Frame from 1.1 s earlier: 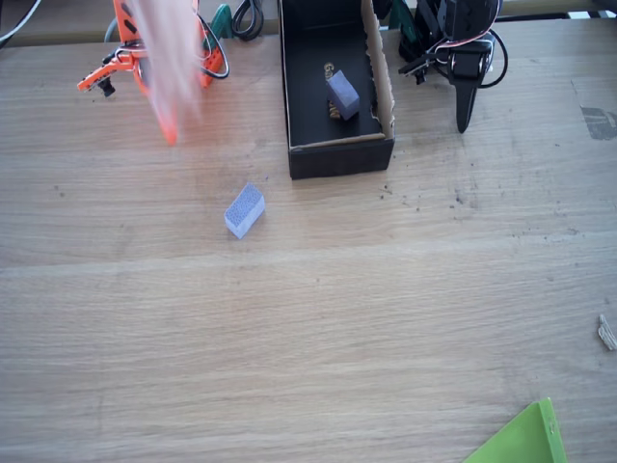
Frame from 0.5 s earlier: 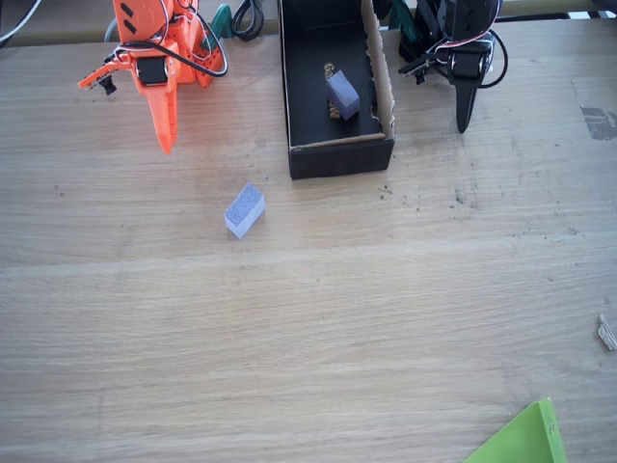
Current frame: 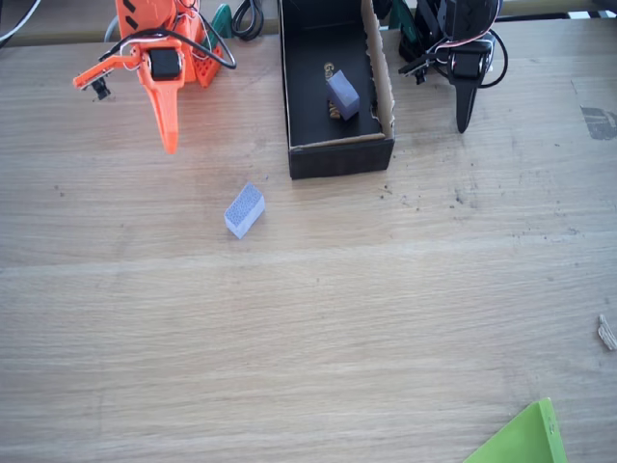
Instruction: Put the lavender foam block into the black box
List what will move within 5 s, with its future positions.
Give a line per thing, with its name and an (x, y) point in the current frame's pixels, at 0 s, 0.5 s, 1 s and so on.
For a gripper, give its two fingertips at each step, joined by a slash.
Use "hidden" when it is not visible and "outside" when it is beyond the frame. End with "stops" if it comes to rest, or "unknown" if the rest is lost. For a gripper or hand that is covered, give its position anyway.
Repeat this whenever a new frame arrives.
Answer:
left gripper: (172, 153)/(174, 149) (166, 145)/(165, 142) (184, 144)/(177, 141) (221, 138)/(211, 135) (255, 133)/(240, 129) (246, 131)/(226, 126) (255, 150)/(228, 142) (260, 176)/(224, 161) (262, 180)/(221, 164) (263, 201)/(226, 183) (258, 223)/(230, 204)

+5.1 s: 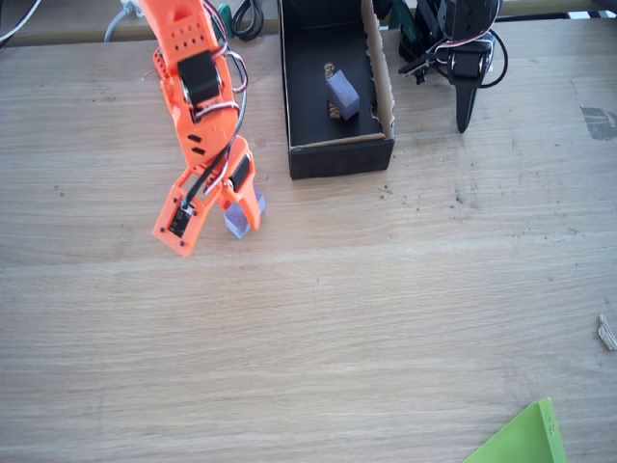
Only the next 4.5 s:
lavender foam block: (245, 210) (238, 143) (245, 64) (289, 48) (317, 53) (305, 110) stops
left gripper: (256, 229)/(231, 209) (244, 162)/(223, 141) (253, 78)/(233, 63) (303, 54)/(280, 59) (335, 40)/(313, 56) (322, 46)/(298, 61) (237, 102)/(227, 106) (169, 147)/(171, 142) (172, 146)/(174, 141) (175, 145)/(176, 140)

